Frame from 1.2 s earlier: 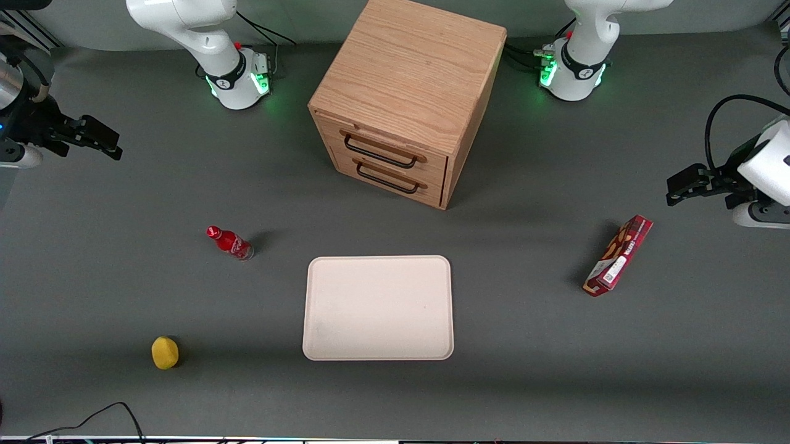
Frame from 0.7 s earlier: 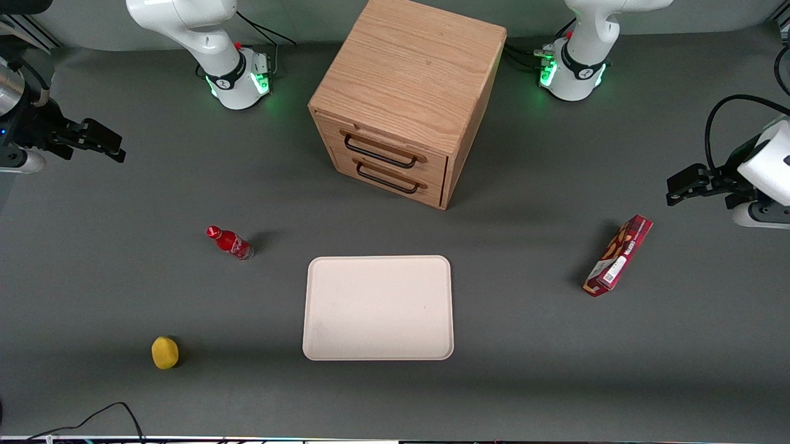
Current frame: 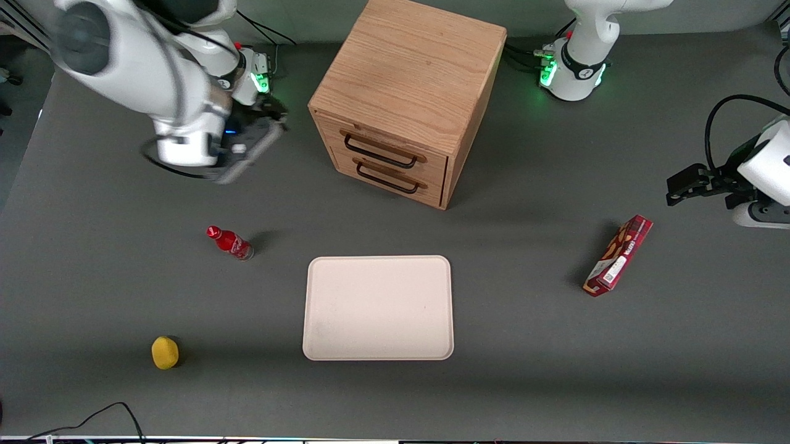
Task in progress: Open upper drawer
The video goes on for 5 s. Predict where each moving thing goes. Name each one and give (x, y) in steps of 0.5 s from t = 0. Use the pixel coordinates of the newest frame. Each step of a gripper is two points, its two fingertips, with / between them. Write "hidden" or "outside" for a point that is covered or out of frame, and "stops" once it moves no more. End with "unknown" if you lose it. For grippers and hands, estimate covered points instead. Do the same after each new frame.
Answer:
upper wooden drawer with black handle: (400, 101) (400, 101) (400, 101) (400, 101) (396, 112) (391, 123) (386, 137) (375, 160) (366, 180) (357, 197) (357, 199)
gripper: (249, 160)/(282, 128) (331, 174)/(354, 139) (350, 178)/(371, 143) (357, 180)/(378, 147) (360, 185)/(380, 152) (358, 206)/(380, 175) (347, 231)/(371, 200) (331, 257)/(357, 227) (313, 277)/(339, 246) (295, 299)/(321, 267) (278, 295)/(306, 259)

